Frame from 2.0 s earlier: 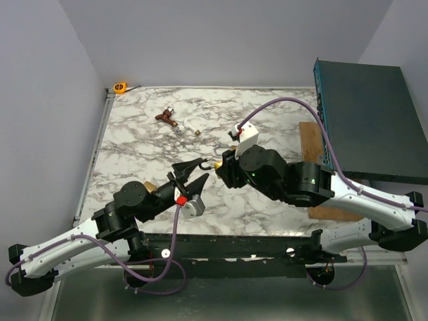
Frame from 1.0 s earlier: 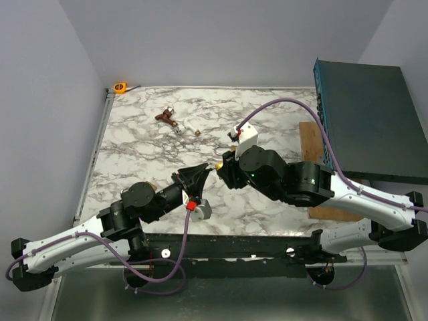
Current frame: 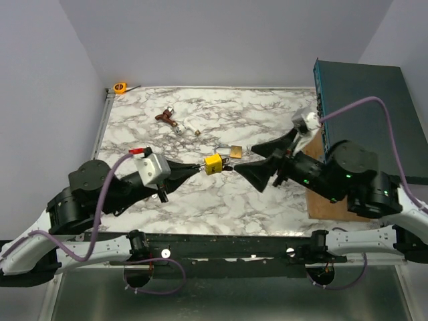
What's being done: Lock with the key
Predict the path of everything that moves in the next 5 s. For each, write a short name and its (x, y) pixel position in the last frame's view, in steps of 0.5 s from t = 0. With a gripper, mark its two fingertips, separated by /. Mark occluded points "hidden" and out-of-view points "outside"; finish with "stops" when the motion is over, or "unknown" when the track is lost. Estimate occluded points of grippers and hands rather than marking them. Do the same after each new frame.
yellow padlock: (209, 165) (210, 172) (210, 178) (211, 185) (211, 184) (212, 183) (208, 182) (205, 179) (201, 177) (203, 176) (207, 174)
robot's left gripper: (199, 171)/(199, 171) (206, 187)/(206, 187) (200, 187)/(200, 187) (199, 187)/(199, 187) (200, 185)/(200, 185) (201, 184)/(201, 184) (200, 184)/(200, 184) (201, 181)/(201, 181) (199, 181)/(199, 181) (201, 181)/(201, 181) (205, 181)/(205, 181)
robot's right gripper: (235, 164)/(251, 146) (208, 183)/(216, 158) (217, 193)/(220, 166) (209, 192)/(211, 175) (210, 189)/(211, 179) (211, 189)/(212, 179) (203, 188)/(204, 178) (199, 185)/(200, 175) (195, 181)/(197, 172) stops

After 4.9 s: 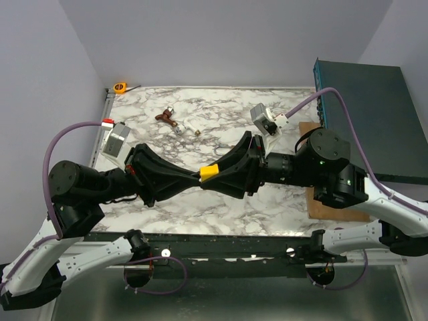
yellow padlock: (205, 175) (212, 173) (210, 178) (199, 187) (197, 191) (197, 194) (196, 196) (191, 198) (191, 198) (192, 197) (187, 193)
black-headed key: hidden hidden (225, 177) (215, 187) (212, 191) (213, 193) (212, 195) (207, 198) (209, 198) (209, 197) (223, 191)
robot's left gripper: (204, 182)/(204, 182) (209, 180)/(209, 180) (204, 178)/(204, 178) (194, 187)/(194, 187) (190, 192)/(190, 192) (191, 193)/(191, 193) (190, 194)/(190, 194) (182, 199)/(182, 199) (186, 198)/(186, 198) (187, 198)/(187, 198) (183, 198)/(183, 198)
robot's right gripper: (196, 181)/(197, 172) (195, 183)/(198, 166) (212, 188)/(218, 160) (218, 187)/(221, 173) (212, 192)/(212, 183) (212, 191)/(212, 190) (213, 192)/(213, 192) (221, 196)/(221, 196) (209, 207)/(210, 186) (208, 197)/(208, 193) (220, 195)/(220, 193)

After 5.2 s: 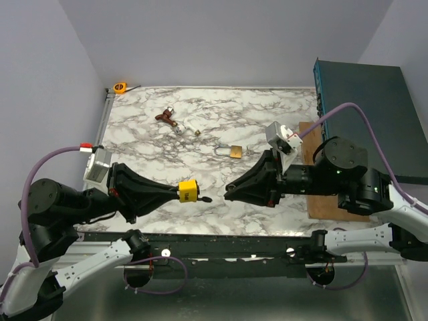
yellow padlock: (185, 191) (194, 161) (217, 174) (234, 182) (232, 184) stops
large brass padlock: hidden (141, 190) hidden (141, 190) hidden hidden (141, 190) (141, 190) (144, 189) (163, 188) (172, 191)
black-headed key: (229, 189) (217, 177) hidden hidden hidden (240, 187) (240, 187) (240, 187) (240, 187) (240, 187) hidden
robot's left gripper: (179, 192)/(179, 192) (192, 162)/(192, 162) (218, 171)/(218, 171) (231, 180)/(231, 180) (221, 185)/(232, 177) (186, 171)/(199, 161) (133, 190)/(141, 173) (132, 195)/(136, 184) (138, 188)/(138, 188) (160, 192)/(160, 192) (168, 192)/(168, 192)
robot's right gripper: (225, 189)/(225, 187) (218, 168)/(220, 167) (246, 174)/(247, 174) (245, 180)/(247, 180) (242, 181)/(249, 182) (236, 175)/(251, 176) (217, 176)/(233, 175) (214, 179)/(229, 177) (213, 179)/(226, 177) (201, 186)/(214, 183) (189, 196)/(203, 192)

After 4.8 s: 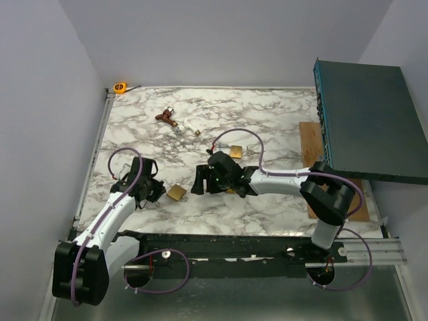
large brass padlock: (171, 191) (174, 191) (176, 191) hidden (184, 173) (197, 179) (209, 186) (211, 185) (208, 187) (207, 189) (205, 177)
robot's left gripper: (165, 191)/(165, 191) (170, 191)/(170, 191) (173, 188)/(173, 188) (175, 181)/(175, 181) (171, 160)/(180, 153) (174, 140)/(181, 148) (189, 164)/(191, 175) (195, 176)/(195, 184) (199, 180)/(199, 185) (199, 190)/(199, 190) (195, 175)/(195, 175)
robot's right gripper: (193, 190)/(207, 188) (184, 208)/(198, 197) (183, 201)/(195, 187) (184, 188)/(185, 186) (185, 183)/(187, 181) (204, 182)/(206, 179) (222, 192)/(223, 189) (220, 191)/(221, 188) (218, 193)/(219, 190) (217, 202)/(220, 186) (218, 191)/(220, 161)

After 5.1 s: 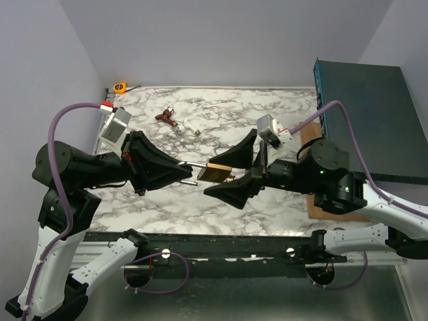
large brass padlock: (204, 173) (202, 165) (200, 165) (202, 171) (206, 179) (205, 179) (201, 183) (197, 186) (197, 182) (198, 179) (200, 179)
robot's left gripper: (192, 171)/(192, 171) (189, 161)/(189, 161) (186, 160)/(186, 160) (186, 160)/(186, 162) (186, 174)/(186, 181) (186, 183)/(186, 183) (183, 188)/(183, 188) (180, 192)/(180, 192) (184, 188)/(184, 188) (186, 186)/(186, 186) (188, 188)/(188, 188)
robot's right gripper: (205, 188)/(209, 160) (210, 171)/(211, 154) (203, 173)/(203, 162) (203, 172)/(204, 167) (213, 182)/(213, 177) (213, 184)/(213, 178) (209, 190)/(209, 184) (203, 192)/(202, 186) (200, 188)/(199, 182) stops

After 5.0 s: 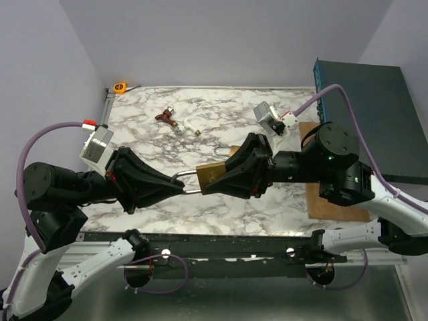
large brass padlock: (200, 179) (202, 179) (204, 177) (207, 176) (213, 176) (218, 179) (224, 160) (221, 153) (210, 166) (192, 174) (187, 177)
robot's left gripper: (188, 188)/(188, 188) (191, 187)/(191, 187) (194, 187)/(194, 187) (198, 185)/(198, 185) (204, 187)/(204, 187) (210, 192)/(210, 192) (219, 172)/(219, 172) (219, 155)/(219, 155) (201, 170)/(201, 170) (183, 171)/(183, 171) (176, 177)/(176, 177)
robot's right gripper: (200, 187)/(199, 181) (199, 187)/(198, 181) (198, 186)/(198, 180) (199, 185)/(198, 179) (201, 186)/(200, 180) (203, 188)/(203, 182) (205, 173)/(205, 168) (202, 160)/(210, 149) (195, 198)/(204, 175) (213, 192)/(221, 167) (217, 195)/(220, 179)

